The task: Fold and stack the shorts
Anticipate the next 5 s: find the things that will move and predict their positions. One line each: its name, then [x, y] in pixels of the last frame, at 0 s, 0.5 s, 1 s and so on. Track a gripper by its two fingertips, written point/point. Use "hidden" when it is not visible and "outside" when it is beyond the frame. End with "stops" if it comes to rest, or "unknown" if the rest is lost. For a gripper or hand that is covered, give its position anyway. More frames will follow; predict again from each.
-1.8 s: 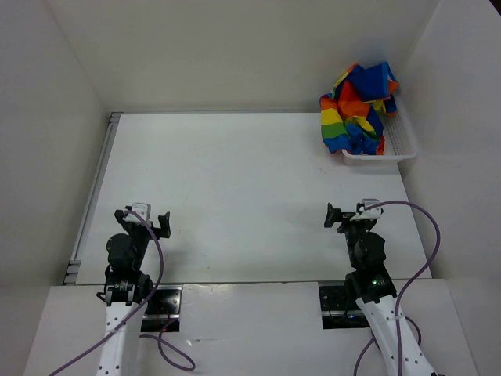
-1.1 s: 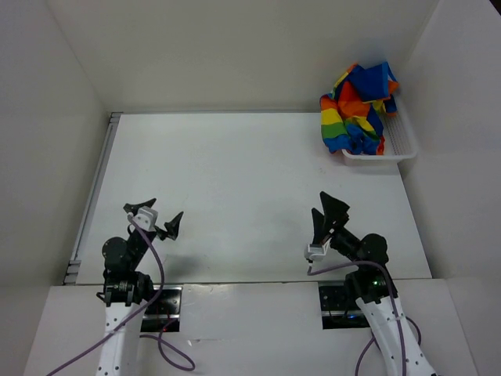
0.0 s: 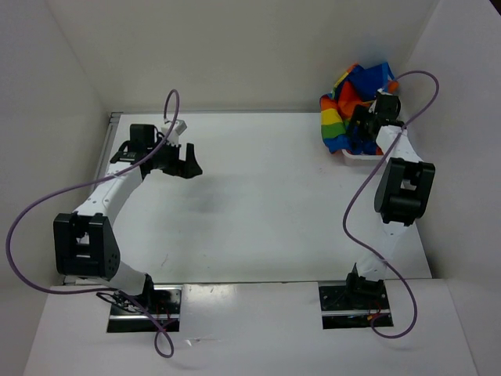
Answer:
rainbow striped shorts: [358, 110] [358, 110] [300, 142] [226, 184] [215, 198] [210, 210] [208, 205] [202, 144] [208, 135] [202, 132] [196, 143]
robot's left gripper: [183, 166]/[202, 172] [181, 162]/[200, 167] [168, 146]/[191, 153] [132, 130]/[161, 137] [137, 205]/[163, 207] [123, 232]/[151, 230] [135, 241]/[147, 239] [136, 190]/[136, 190] [125, 113]/[125, 113] [108, 99]/[108, 99] [42, 52]/[42, 52]
robot's right gripper: [348, 132]/[369, 138] [359, 135]/[359, 135] [311, 30]/[311, 30] [281, 70]/[306, 63] [265, 201]/[276, 180] [257, 235]/[261, 210] [252, 214]/[253, 208] [256, 148]/[256, 148] [280, 91]/[280, 91] [280, 106]/[280, 106] [295, 78]/[295, 78]

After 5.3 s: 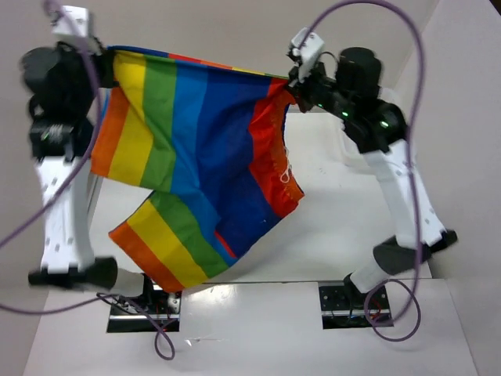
rainbow striped shorts: [197, 161] [225, 171] [223, 169] [228, 191] [230, 193] [231, 193] [231, 193] [231, 193] [221, 197] [247, 181] [267, 167]
robot's left gripper: [113, 51]/[113, 51] [166, 89]/[166, 89] [164, 147]/[164, 147] [172, 218]/[172, 218] [166, 208]/[180, 213] [185, 211]/[195, 215] [184, 174]/[196, 179] [216, 174]/[228, 180] [214, 185]/[226, 191] [213, 184]/[225, 190] [218, 175]/[230, 181]
robot's right gripper: [284, 84]/[284, 84] [286, 119]/[286, 119] [294, 138]/[294, 138] [298, 193]/[298, 193] [292, 169]/[300, 148] [277, 178]/[279, 177] [292, 149]/[304, 145] [292, 186]/[311, 182] [283, 189]/[283, 189] [306, 165]/[306, 165] [329, 144]/[329, 144]

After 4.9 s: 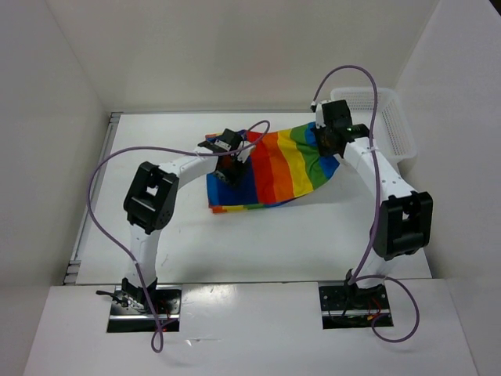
rainbow striped shorts: [268, 168] [264, 164] [250, 163] [237, 165] [232, 166] [231, 166] [230, 165] [234, 178] [238, 181] stops
robot's left gripper: [225, 180]/[236, 187] [208, 174]/[221, 178] [220, 175]/[220, 175] [205, 173]/[209, 173] [167, 165]/[180, 164] [204, 142]/[222, 147] [201, 151]/[212, 154] [203, 163]/[220, 167] [197, 148]/[217, 155] [204, 192]/[222, 198] [217, 197]/[217, 197]
robot's right gripper: [325, 151]/[325, 151] [310, 144]/[310, 144] [244, 143]/[244, 143] [214, 164]/[219, 161] [180, 178]/[190, 163] [257, 192]/[269, 177] [261, 181]/[261, 181] [251, 212]/[259, 198] [258, 151]/[271, 141] [259, 148]/[275, 145] [262, 155]/[264, 154]

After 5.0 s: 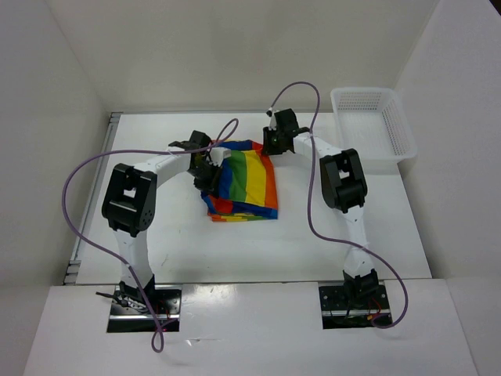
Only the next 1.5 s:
robot's left gripper: [217, 197]/[218, 197] [211, 199]/[211, 199] [203, 208]/[215, 212] [171, 170]/[188, 173]
robot's right gripper: [262, 154]/[264, 154] [262, 147]/[262, 147] [254, 145]/[272, 144] [287, 122]/[311, 115]

